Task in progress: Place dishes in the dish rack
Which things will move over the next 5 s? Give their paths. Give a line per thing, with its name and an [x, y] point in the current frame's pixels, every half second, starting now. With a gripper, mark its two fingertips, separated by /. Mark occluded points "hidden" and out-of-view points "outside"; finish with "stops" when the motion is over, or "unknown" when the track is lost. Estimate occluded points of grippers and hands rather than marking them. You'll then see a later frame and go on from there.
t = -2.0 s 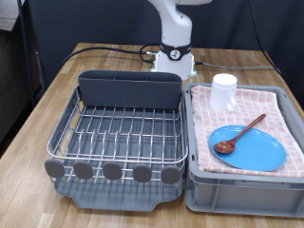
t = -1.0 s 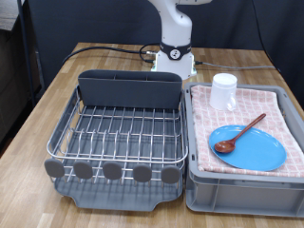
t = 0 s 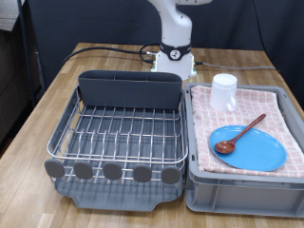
gripper: outside outside/[270, 1] [234, 18]/[274, 23] [234, 39]/[273, 46] [241, 53]/[279, 62] [249, 75]/[285, 86] [249, 90]/[285, 100] [246, 95]/[281, 104] [239, 104]/[272, 115] [236, 117]/[269, 127] [234, 124]/[265, 134]

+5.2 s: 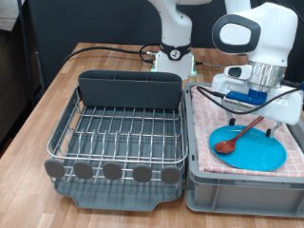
brown wooden spoon: [240, 134] [240, 134] [240, 134] [242, 134] [239, 116] [232, 96] [217, 82] [195, 73] [182, 59] [172, 47] [169, 50]
gripper: [233, 126]/[265, 136] [232, 130]/[263, 140] [239, 134]/[253, 139] [243, 135]/[247, 136] [246, 115]/[249, 116] [235, 91]/[238, 92] [222, 87]/[225, 88] [196, 76]/[198, 77] [180, 59]/[181, 60] [173, 49]/[174, 50] [165, 50]/[165, 51]

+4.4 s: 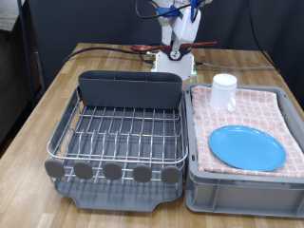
brown wooden spoon: [173, 47] [169, 49] [166, 52] [162, 54] [155, 60] [147, 73] [141, 84] stops
gripper: [173, 48]/[174, 49] [167, 50]/[167, 51] [162, 51]/[162, 53] [163, 56]/[163, 57] [157, 62]/[157, 63] [150, 71]/[150, 73] [143, 72]/[142, 77] [144, 58]/[142, 69] [155, 37]/[157, 47] [180, 30]/[193, 38] [209, 35]/[234, 43]

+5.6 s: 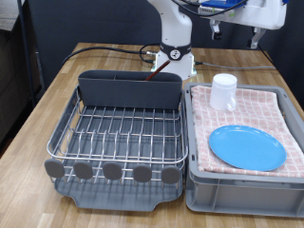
gripper: [218, 41]/[248, 48] [225, 47]/[257, 54] [232, 58]/[265, 66] [229, 92]/[262, 95] [216, 108]/[247, 109] [208, 116]/[238, 117] [209, 122]/[239, 123] [210, 126]/[240, 127] [211, 129]/[241, 130] [215, 132]/[246, 133] [214, 134]/[245, 136]

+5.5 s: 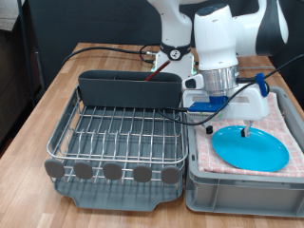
blue plate: [250, 149] [250, 149] [256, 149] [264, 150] [268, 150] [264, 149] [253, 141] [236, 126] [204, 102] [176, 88] [145, 81]
gripper: [212, 134]/[243, 137] [215, 134]/[245, 136] [217, 134]/[248, 136] [225, 134]/[242, 135] [234, 134]/[235, 134] [230, 133]/[231, 133] [222, 120]/[223, 121] [211, 102]/[212, 102] [178, 69]/[179, 70] [163, 61]/[164, 61] [127, 50]/[127, 50]

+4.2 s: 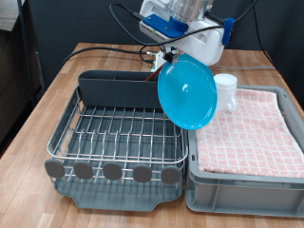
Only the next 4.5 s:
blue plate: [187, 92] [169, 86] [129, 79] [107, 73] [103, 71] [97, 70] [90, 75] [83, 86] [81, 96] [82, 105]
gripper: [168, 62]/[169, 62] [150, 55]/[151, 56] [110, 47]/[110, 48] [86, 42]/[86, 43] [84, 41]/[85, 41] [86, 39]/[87, 39] [77, 45]/[78, 45] [71, 58]/[72, 59] [69, 70]/[70, 71] [71, 80]/[72, 80]

